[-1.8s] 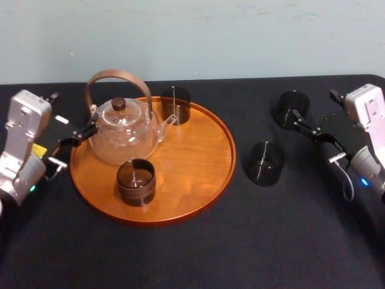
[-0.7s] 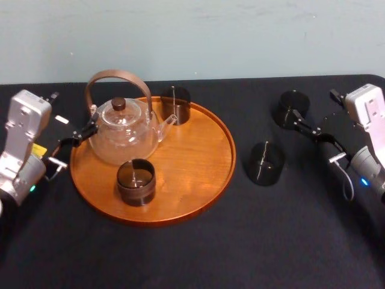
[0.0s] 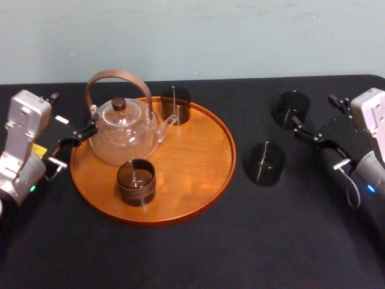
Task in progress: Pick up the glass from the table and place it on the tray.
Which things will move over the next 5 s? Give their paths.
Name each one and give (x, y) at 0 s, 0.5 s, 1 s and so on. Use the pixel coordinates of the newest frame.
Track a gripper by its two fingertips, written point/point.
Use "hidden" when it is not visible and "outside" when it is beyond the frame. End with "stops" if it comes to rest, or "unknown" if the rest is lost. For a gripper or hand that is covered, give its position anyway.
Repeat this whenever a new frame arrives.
robot's right gripper: (296, 120)/(330, 101) (286, 138)/(320, 117) (276, 159)/(308, 138) (272, 169)/(303, 149) (268, 175)/(298, 155) (266, 175)/(295, 156) (261, 172)/(289, 153) (254, 169)/(281, 151) (247, 167)/(274, 148) stops

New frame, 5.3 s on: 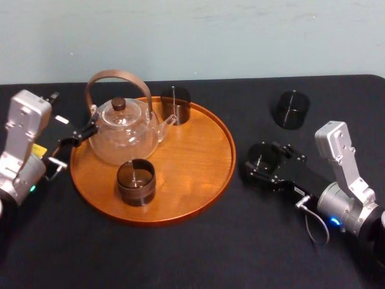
smoky glass cup: (263, 164) (256, 153) (232, 145) (209, 147) (194, 158) (186, 166) (181, 172) (179, 175) (178, 177) stops
robot's right gripper: (249, 166)/(273, 149) (241, 157)/(265, 137) (218, 150)/(242, 129) (194, 153)/(217, 130) (179, 165)/(201, 140) (170, 173)/(191, 148) (166, 178)/(187, 153) (165, 182)/(186, 157) (164, 184)/(184, 159) stops

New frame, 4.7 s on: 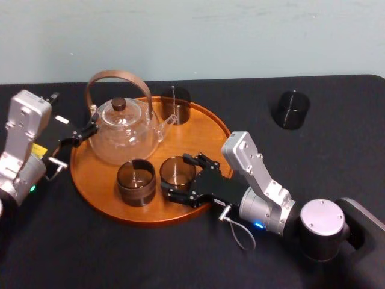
robot's right gripper: (163, 186)/(184, 161) (163, 187)/(185, 160) (165, 186)/(188, 159) (183, 178)/(206, 150) (198, 181)/(222, 151) (221, 178)/(247, 151) (271, 154)/(300, 134) (298, 146)/(329, 131) (312, 142)/(343, 129) (307, 130)/(338, 118) (296, 122)/(325, 112)

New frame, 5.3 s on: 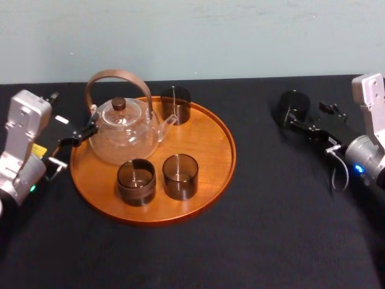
smoky glass cup: (292, 110) (292, 110) (292, 110) (292, 110) (291, 110) (291, 110) (287, 105) (276, 99) (244, 98) (216, 112) (207, 121)
robot's right gripper: (291, 118)/(320, 108) (284, 111)/(312, 101) (279, 108)/(307, 98) (279, 109)/(305, 100) (280, 109)/(305, 100) (280, 109)/(304, 100) (280, 107)/(305, 99) (266, 97)/(291, 85) (233, 100)/(257, 84) (206, 115)/(228, 98) (196, 124)/(218, 108)

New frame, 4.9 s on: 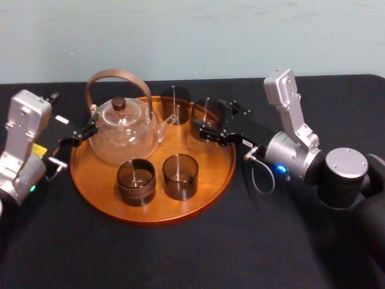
smoky glass cup: (207, 120) (206, 125) (204, 128) (203, 129) (203, 130) (198, 137) stops
robot's right gripper: (197, 123)/(219, 106) (196, 128)/(218, 111) (193, 131)/(215, 114) (192, 133)/(213, 116) (192, 133)/(214, 116) (191, 134)/(215, 115) (194, 131)/(218, 112) (208, 113)/(234, 91) (251, 108)/(280, 87) (287, 113)/(318, 95) (305, 118)/(337, 104)

